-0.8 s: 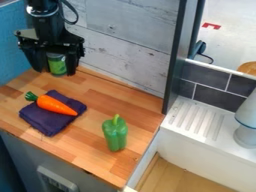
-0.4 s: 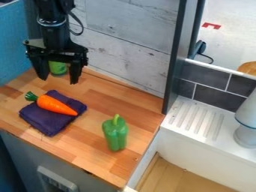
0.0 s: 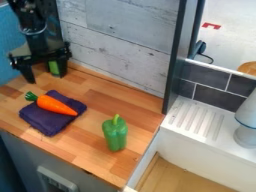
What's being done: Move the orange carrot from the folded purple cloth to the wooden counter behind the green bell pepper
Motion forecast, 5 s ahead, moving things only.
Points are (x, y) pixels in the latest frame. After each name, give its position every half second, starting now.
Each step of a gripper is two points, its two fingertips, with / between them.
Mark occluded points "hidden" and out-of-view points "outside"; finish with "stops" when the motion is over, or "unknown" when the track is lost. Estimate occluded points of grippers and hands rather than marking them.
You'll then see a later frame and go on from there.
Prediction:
orange toy carrot: (52, 104) (52, 104) (52, 104) (55, 103) (71, 98) (87, 93) (103, 88) (122, 97) (134, 105) (135, 107) (136, 105)
black robot gripper: (32, 83)/(62, 77) (33, 92)/(60, 85) (34, 101)/(57, 92) (38, 108)/(58, 97) (56, 104)/(75, 94) (74, 100)/(92, 90) (92, 95)/(109, 87) (111, 103)/(127, 95) (123, 110)/(138, 102) (124, 111)/(140, 104) (124, 111)/(142, 102)

